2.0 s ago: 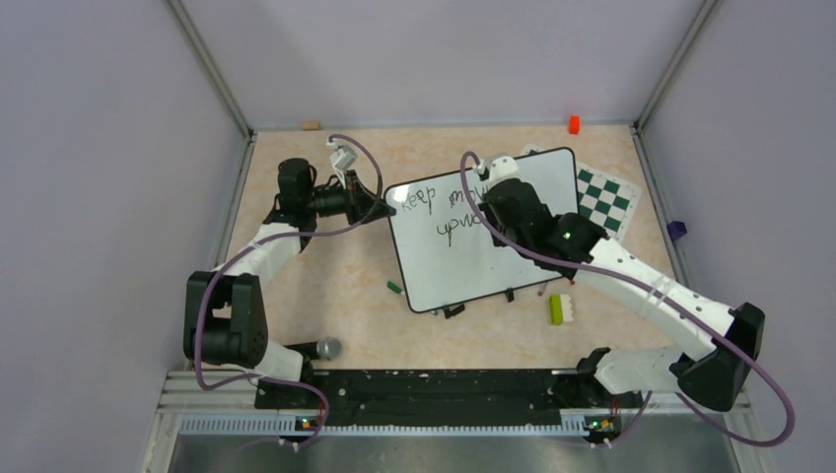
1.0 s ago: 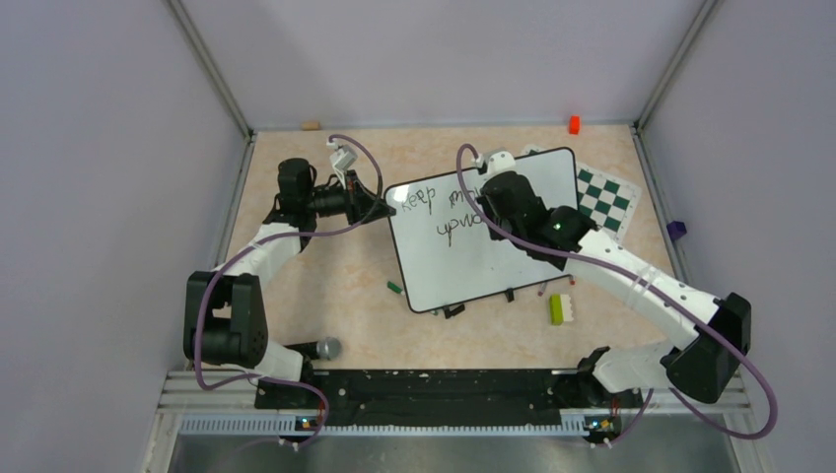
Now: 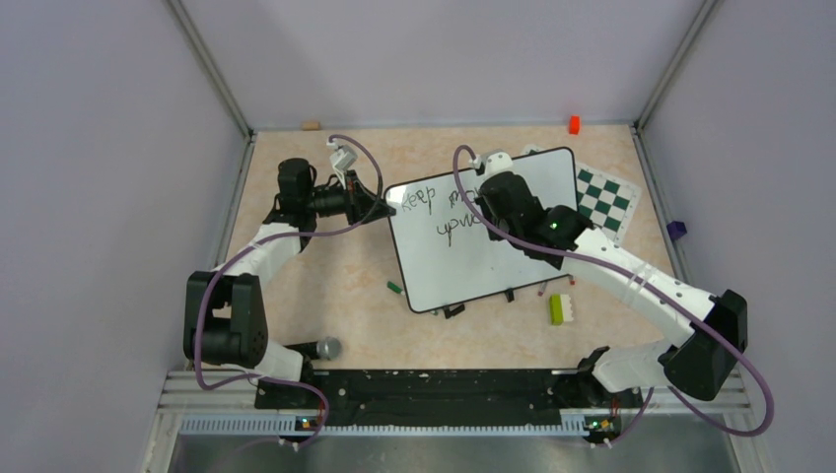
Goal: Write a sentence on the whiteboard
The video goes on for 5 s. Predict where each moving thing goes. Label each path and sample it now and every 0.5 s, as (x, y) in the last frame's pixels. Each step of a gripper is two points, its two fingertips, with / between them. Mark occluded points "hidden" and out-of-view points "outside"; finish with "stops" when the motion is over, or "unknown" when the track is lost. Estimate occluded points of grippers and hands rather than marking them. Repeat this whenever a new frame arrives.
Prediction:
robot's right gripper: (493, 217)/(496, 216) (496, 228)/(499, 227) (496, 227)/(499, 226) (495, 223)/(498, 221) (497, 218)/(500, 217) (502, 213)/(505, 212) (508, 219)/(511, 218) stops

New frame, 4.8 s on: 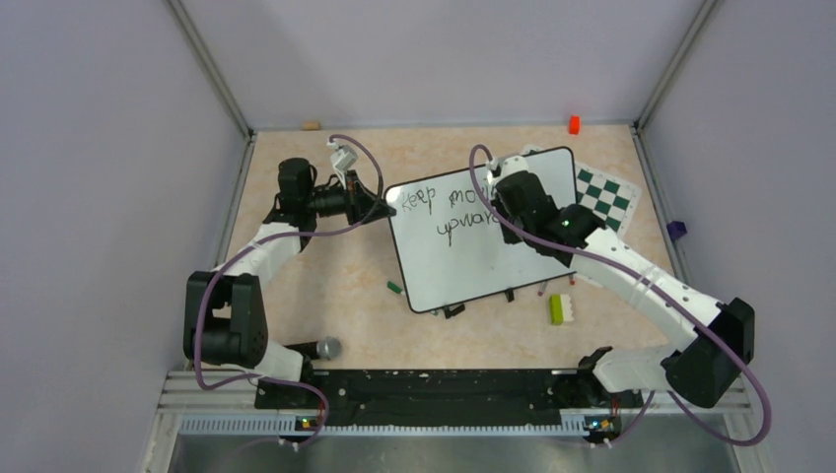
robot's left gripper: (395, 211)/(396, 212) (395, 211)/(396, 212) (395, 211)/(396, 212) (395, 211)/(396, 212) (395, 211)/(396, 212) (395, 211)/(396, 212) (395, 210)/(396, 213) (387, 220)/(399, 232) (314, 214)/(349, 216) (317, 258)/(343, 236) (362, 289)/(370, 265)
robot's right gripper: (509, 224)/(512, 223) (507, 209)/(510, 208) (507, 205)/(510, 204) (509, 221)/(512, 220) (512, 224)/(515, 224) (515, 223)/(518, 222) (516, 224)/(519, 223) (531, 212)/(534, 211) (530, 209)/(534, 209) (529, 209)/(532, 209) (530, 218)/(533, 217)

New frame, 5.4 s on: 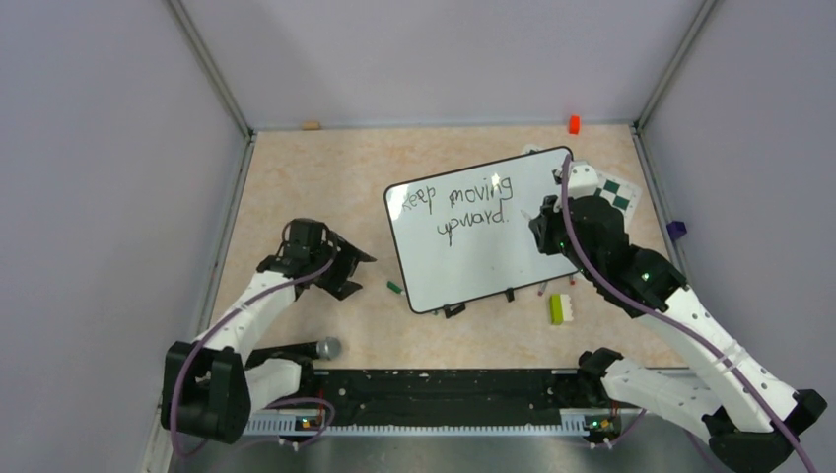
white marker pen: (539, 227) (541, 242) (557, 242) (578, 240) (593, 240) (593, 240) (593, 240) (572, 238) (521, 245) (495, 229) (472, 226)
black marker cap: (455, 311) (455, 311) hidden hidden hidden hidden hidden (457, 246) (439, 206) (430, 185) (431, 181)
robot's left gripper: (360, 285)/(373, 260) (371, 280)/(391, 273) (452, 310)/(465, 323) (460, 311)/(468, 323) (458, 309)/(465, 320) (457, 305)/(464, 315) (465, 309)/(466, 309) (471, 285)/(471, 285) (440, 206)/(440, 206) (430, 185)/(430, 185) (431, 181)/(431, 181)
robot's right gripper: (534, 221)/(538, 221) (536, 243)/(539, 242) (547, 239)/(550, 239) (585, 230)/(588, 231) (587, 230)/(590, 230) (587, 230)/(590, 230) (587, 230)/(590, 230) (573, 232)/(576, 232) (517, 242)/(519, 241) (493, 227)/(495, 225) (467, 224)/(469, 222)

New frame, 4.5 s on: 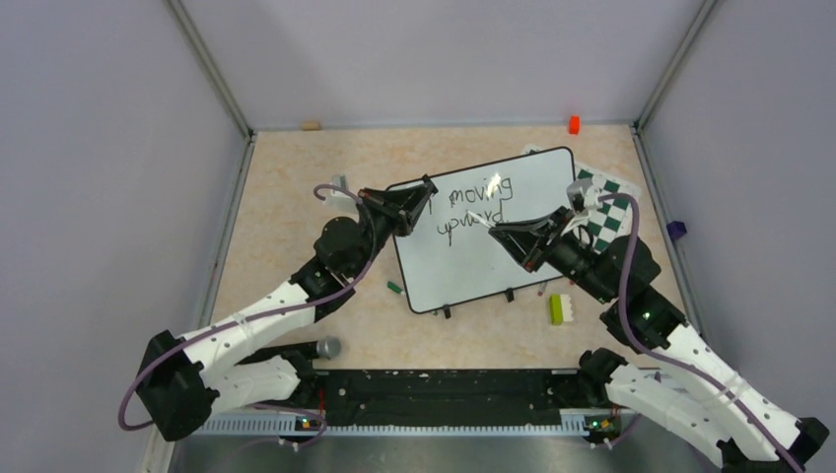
white marker pen: (494, 227) (470, 226) (468, 218) (466, 211) (463, 209) (462, 206) (467, 195) (476, 187) (484, 223) (488, 299) (489, 329)
black marker cap: (430, 184) (431, 180) (431, 180) (431, 180) (431, 180) (434, 181) (444, 171) (457, 161) (466, 204) (466, 293) (467, 323)
robot's left gripper: (430, 185)/(430, 185) (431, 181)/(431, 181) (431, 181)/(431, 181) (431, 181)/(431, 181) (431, 181)/(431, 181) (433, 182)/(433, 182) (447, 181)/(447, 181) (462, 168)/(462, 168) (458, 191)/(461, 188) (378, 232)/(405, 226) (352, 253)/(386, 249)
robot's right gripper: (491, 226)/(493, 225) (467, 223)/(469, 221) (467, 211)/(469, 210) (463, 208)/(465, 207) (463, 206)/(465, 205) (459, 203)/(461, 202) (462, 192)/(465, 191) (472, 181)/(475, 180) (478, 203)/(481, 201) (474, 297)/(476, 296) (476, 325)/(503, 317)

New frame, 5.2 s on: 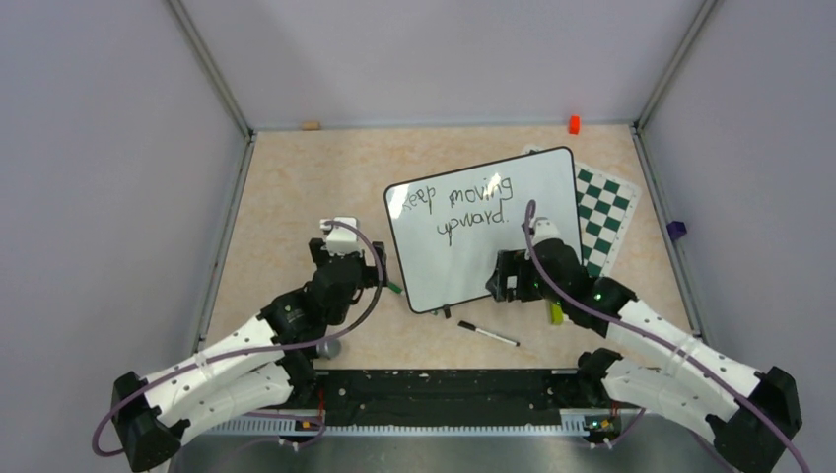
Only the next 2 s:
robot's left gripper: (343, 252)/(383, 254) (292, 253)/(331, 245) (284, 237)/(319, 227) (288, 230)/(320, 221) (282, 235)/(313, 228)
robot's right gripper: (489, 283)/(522, 279) (549, 237)/(587, 242) (562, 230)/(596, 234) (563, 227)/(602, 232) (563, 225)/(602, 230)

